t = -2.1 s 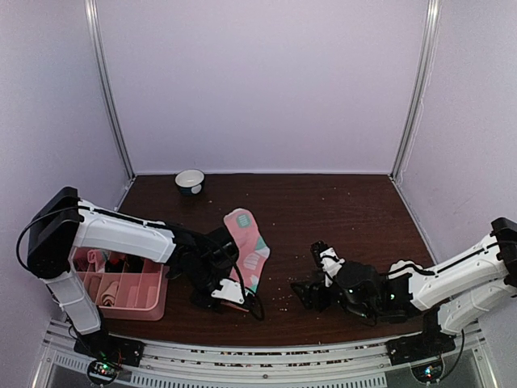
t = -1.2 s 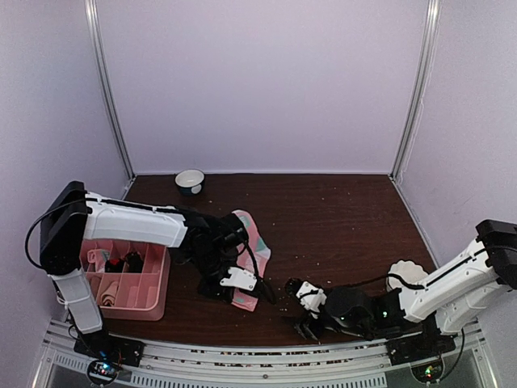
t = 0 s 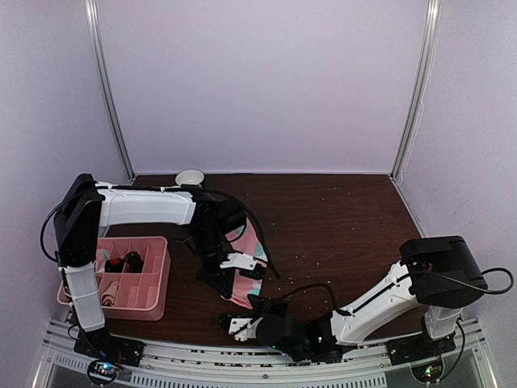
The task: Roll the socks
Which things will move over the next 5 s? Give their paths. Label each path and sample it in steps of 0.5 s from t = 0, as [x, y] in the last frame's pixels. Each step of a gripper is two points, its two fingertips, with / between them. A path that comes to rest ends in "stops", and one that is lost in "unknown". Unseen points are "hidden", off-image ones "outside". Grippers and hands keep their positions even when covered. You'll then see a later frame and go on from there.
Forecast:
robot's left gripper: [229, 296]/[229, 296] [230, 294]/[228, 297] [220, 282]/[216, 294] [224, 287]/[220, 298] [235, 297]/[230, 309] [242, 299]/[237, 312] [240, 302]/[238, 307] [239, 300]/[236, 312] [241, 302]/[239, 312] [241, 304]/[239, 311] [240, 302]/[240, 302]
robot's right gripper: [246, 311]/[250, 296] [244, 302]/[244, 301] [251, 315]/[251, 314] [253, 312]/[253, 311] [251, 311]/[252, 311] [251, 313]/[251, 313] [252, 314]/[253, 313] [253, 314]/[253, 314] [252, 313]/[252, 313] [252, 313]/[253, 313] [257, 310]/[259, 310]

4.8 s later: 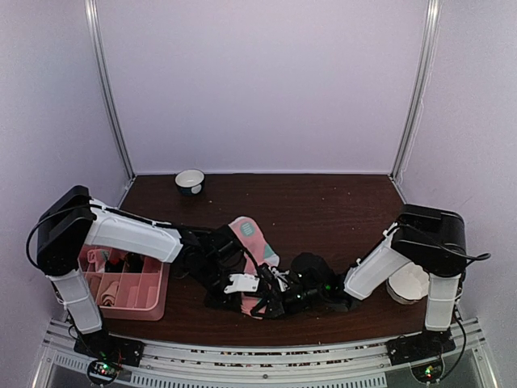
robot's left gripper: [240, 308]/[240, 309] [241, 302]/[241, 303] [240, 310]/[240, 311] [239, 311]/[239, 311] [239, 311]/[239, 311] [239, 310]/[240, 311] [232, 290]/[231, 302] [239, 293]/[232, 312] [241, 296]/[236, 310] [242, 298]/[238, 307] [239, 295]/[233, 309]
robot's right gripper: [252, 313]/[253, 313] [263, 311]/[267, 310] [293, 273]/[318, 263] [306, 298]/[327, 284] [249, 316]/[258, 303] [253, 311]/[254, 310] [253, 303]/[253, 303] [253, 304]/[254, 304] stops

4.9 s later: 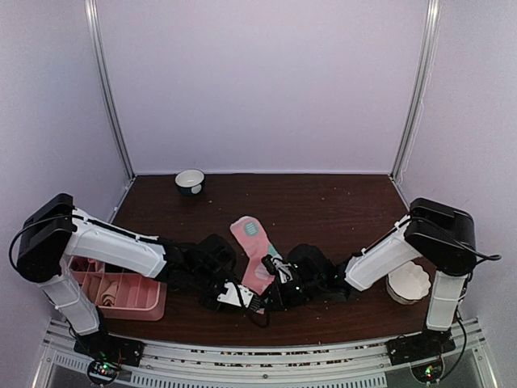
robot's left gripper: [241, 294]/[236, 307] [237, 253]/[226, 288] [214, 222]/[216, 253] [238, 300]/[222, 322] [248, 304]/[235, 319] [249, 298]/[239, 311] [250, 296]/[238, 313] [247, 301]/[239, 312] [248, 303]/[243, 309] [246, 302]/[239, 313] [252, 305]/[251, 307]
robot's right gripper: [257, 305]/[257, 305] [258, 305]/[258, 305] [258, 306]/[259, 306] [259, 306]/[260, 306] [260, 307]/[260, 307] [261, 307]/[261, 307] [261, 307]/[261, 307] [261, 308]/[261, 308] [262, 309]/[262, 309] [263, 311]/[263, 311] [265, 313]/[265, 313]

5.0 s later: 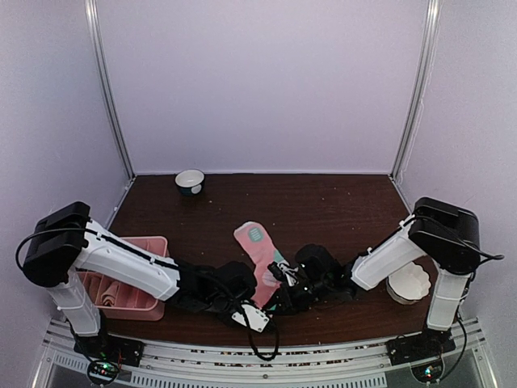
robot's left gripper: [252, 305]/[251, 307] [244, 303]/[244, 304] [246, 310]/[245, 310] [249, 316]/[248, 316] [247, 319]/[247, 319] [247, 319]/[246, 319] [247, 316]/[243, 321] [235, 287]/[228, 303] [246, 299]/[239, 312] [250, 304]/[248, 309] [251, 304]/[246, 312]
robot's right gripper: [265, 313]/[265, 313] [285, 296]/[293, 295] [321, 279]/[347, 270] [265, 338]/[275, 310] [257, 331]/[261, 315] [258, 327]/[259, 320] [257, 323]/[257, 321] [259, 320]/[259, 319] [261, 315]/[262, 315] stops

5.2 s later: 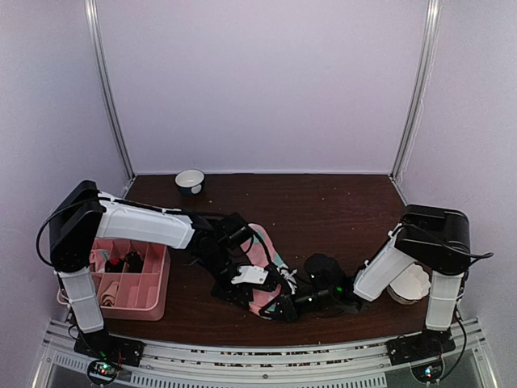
robot's left gripper: [251, 301]/[248, 308] [249, 305]/[246, 311] [249, 308]/[249, 308] [250, 310]/[250, 310] [244, 316]/[244, 317] [246, 315]/[246, 315] [246, 315]/[246, 315] [244, 312]/[245, 315] [235, 285]/[231, 302] [252, 302]/[244, 316] [251, 303]/[248, 308]
robot's right gripper: [263, 314]/[263, 313] [263, 314]/[263, 313] [264, 315]/[265, 314] [274, 320]/[289, 304] [327, 293]/[353, 281] [281, 327]/[291, 308] [255, 317]/[258, 311] [256, 312]/[256, 311] [260, 309]/[261, 309] stops

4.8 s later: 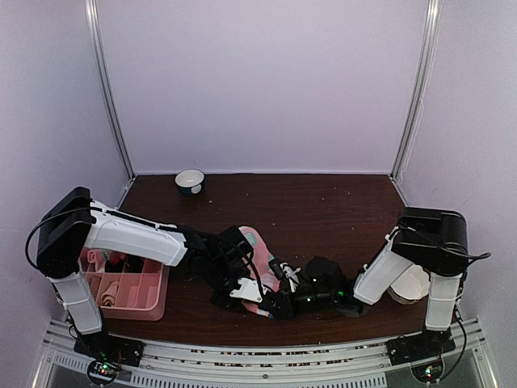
pink sock with mint patches: [259, 271] [263, 272] [259, 275] [256, 279] [255, 278] [255, 278] [255, 278] [251, 274] stops
robot's left gripper: [252, 300]/[246, 311] [256, 303]/[256, 304] [252, 311]/[252, 312] [246, 316]/[245, 317] [245, 312]/[245, 312] [244, 312]/[244, 312] [244, 312]/[243, 312] [242, 276]/[235, 299] [218, 212]/[228, 243] [234, 283]/[228, 304] [245, 294]/[243, 303]
robot's right gripper: [263, 308]/[264, 307] [269, 306]/[273, 304] [302, 300]/[310, 296] [332, 268]/[357, 263] [280, 331]/[293, 298] [252, 329]/[255, 310] [255, 318]/[256, 310] [254, 317]/[255, 313] [254, 314]/[255, 312] [257, 310]/[258, 310] [256, 310]/[258, 309]

